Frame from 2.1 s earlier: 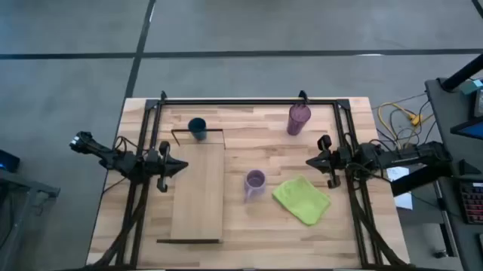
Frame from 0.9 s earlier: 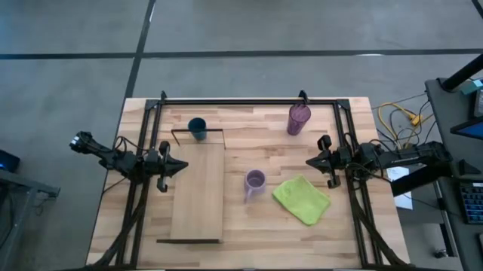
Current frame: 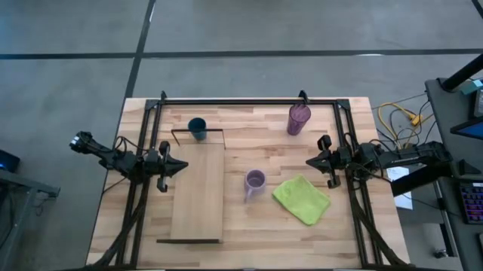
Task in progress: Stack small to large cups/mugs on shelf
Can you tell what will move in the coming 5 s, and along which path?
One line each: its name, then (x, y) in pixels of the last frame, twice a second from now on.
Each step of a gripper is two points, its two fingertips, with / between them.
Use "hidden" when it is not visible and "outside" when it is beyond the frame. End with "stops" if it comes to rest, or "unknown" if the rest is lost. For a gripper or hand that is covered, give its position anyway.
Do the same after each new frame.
robot's left gripper: (188, 165)/(188, 165) (188, 165)/(188, 165) (188, 165)/(188, 165) (188, 165)/(188, 165) (172, 141)/(172, 141) (165, 123)/(165, 123) (148, 103)/(148, 103) (143, 90)/(143, 90) (129, 81)/(132, 86) stops
robot's right gripper: (305, 161)/(305, 161) (305, 161)/(305, 161) (305, 158)/(305, 158) (306, 148)/(306, 148) (324, 131)/(324, 131) (330, 126)/(330, 126) (311, 127)/(311, 127) (318, 116)/(318, 115) (305, 119)/(308, 114) (299, 117)/(302, 112) (296, 122)/(299, 118)

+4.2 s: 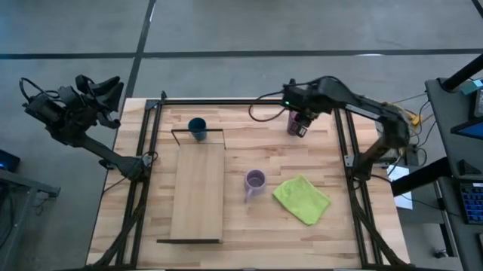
tall translucent purple tumbler: (298, 119) (298, 119) (298, 119) (298, 119) (298, 119) (298, 120) (298, 122) (268, 122) (238, 122) (220, 130) (210, 143)
robot's left gripper: (125, 79)/(128, 83) (126, 80)/(129, 85) (126, 80)/(129, 85) (126, 80)/(129, 85) (126, 80)/(129, 85) (126, 80)/(130, 85) (126, 80)/(130, 85) (126, 80)/(129, 85) (130, 83)/(133, 87) (143, 92)/(146, 95) (168, 119)/(171, 122)
robot's right gripper: (301, 118)/(305, 113) (297, 119)/(301, 115) (298, 120)/(301, 116) (297, 122)/(300, 118) (295, 124)/(298, 121) (292, 125)/(295, 122) (292, 126)/(292, 125) (272, 120)/(272, 120) (242, 119)/(242, 119) (229, 139)/(229, 139) (219, 146)/(219, 146)

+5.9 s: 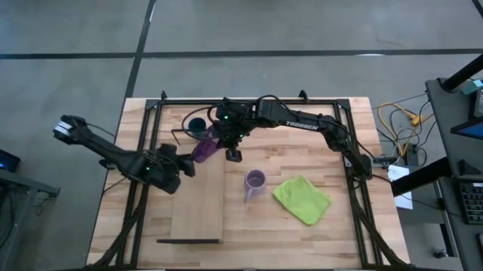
robot's left gripper: (192, 154)/(196, 155) (195, 158)/(198, 159) (195, 161)/(198, 162) (191, 158)/(195, 159) (191, 156)/(195, 157) (193, 158)/(197, 158) (193, 160)/(197, 161) (190, 165)/(194, 166) (178, 167)/(183, 168) (170, 162)/(175, 163) (169, 156)/(173, 157)
robot's right gripper: (217, 147)/(217, 147) (216, 147)/(216, 147) (214, 150)/(214, 149) (212, 149)/(212, 149) (212, 149)/(212, 149) (210, 149)/(210, 149) (207, 151)/(207, 148) (205, 150)/(205, 147) (203, 150)/(203, 147) (202, 144)/(203, 142) (243, 147)/(244, 144)

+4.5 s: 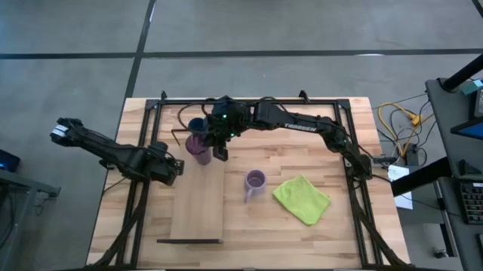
lavender ribbed mug: (255, 183) (255, 183) (255, 183) (255, 183) (256, 183) (257, 182) (257, 181) (257, 181) (257, 181) (248, 181) (220, 181)
robot's left gripper: (170, 162)/(175, 163) (169, 156)/(173, 157) (171, 139)/(174, 141) (169, 137)/(172, 139) (170, 135)/(172, 139) (169, 134)/(172, 138) (167, 132)/(169, 136) (159, 127)/(161, 130) (159, 127)/(161, 130) stops
robot's right gripper: (202, 144)/(203, 142) (243, 147)/(244, 144) (259, 164)/(259, 161) (262, 174)/(263, 172) (260, 173)/(261, 170) (254, 169)/(254, 167) (254, 166)/(255, 163) (255, 167)/(256, 164) (257, 168)/(258, 166) (254, 168)/(254, 167) (224, 162)/(224, 162)

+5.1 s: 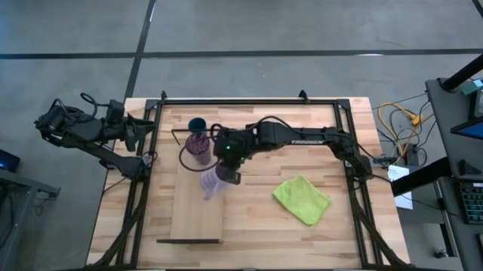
lavender ribbed mug: (214, 181) (202, 182) (198, 181) (198, 179) (219, 182) (240, 181) (242, 179) (232, 181) (209, 184) (202, 188) (200, 190)
robot's left gripper: (157, 124)/(160, 127) (157, 122)/(159, 125) (159, 123)/(161, 126) (159, 121)/(161, 124) (159, 122)/(161, 125) (159, 122)/(161, 125) (159, 123)/(162, 126) (159, 123)/(162, 126) (160, 123)/(162, 126) (166, 133)/(168, 136) (182, 160)/(184, 163)
robot's right gripper: (221, 162)/(221, 162) (210, 165)/(210, 164) (208, 164)/(208, 163) (204, 161)/(204, 160) (225, 161)/(225, 161) (241, 166)/(241, 165) (261, 159)/(261, 159) (240, 165)/(240, 165) (218, 166)/(218, 165) (210, 169)/(210, 169) (205, 174)/(205, 174)

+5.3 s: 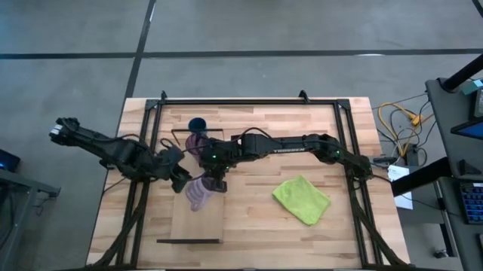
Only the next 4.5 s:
lavender ribbed mug: (199, 190) (205, 190) (207, 189) (209, 188) (216, 187) (218, 187) (220, 186) (216, 182) (213, 180) (214, 179)
robot's left gripper: (189, 172)/(191, 175) (191, 180)/(192, 182) (193, 182)/(195, 184) (192, 186)/(194, 188) (191, 183)/(194, 188) (201, 182)/(203, 188) (202, 180)/(204, 186) (203, 179)/(205, 186) (204, 177)/(205, 183) (204, 179)/(204, 180)
robot's right gripper: (205, 174)/(205, 174) (210, 175)/(210, 174) (209, 174)/(209, 173) (211, 174)/(211, 174) (224, 174)/(224, 173) (226, 173)/(227, 172) (229, 173)/(230, 173) (226, 171)/(226, 170) stops

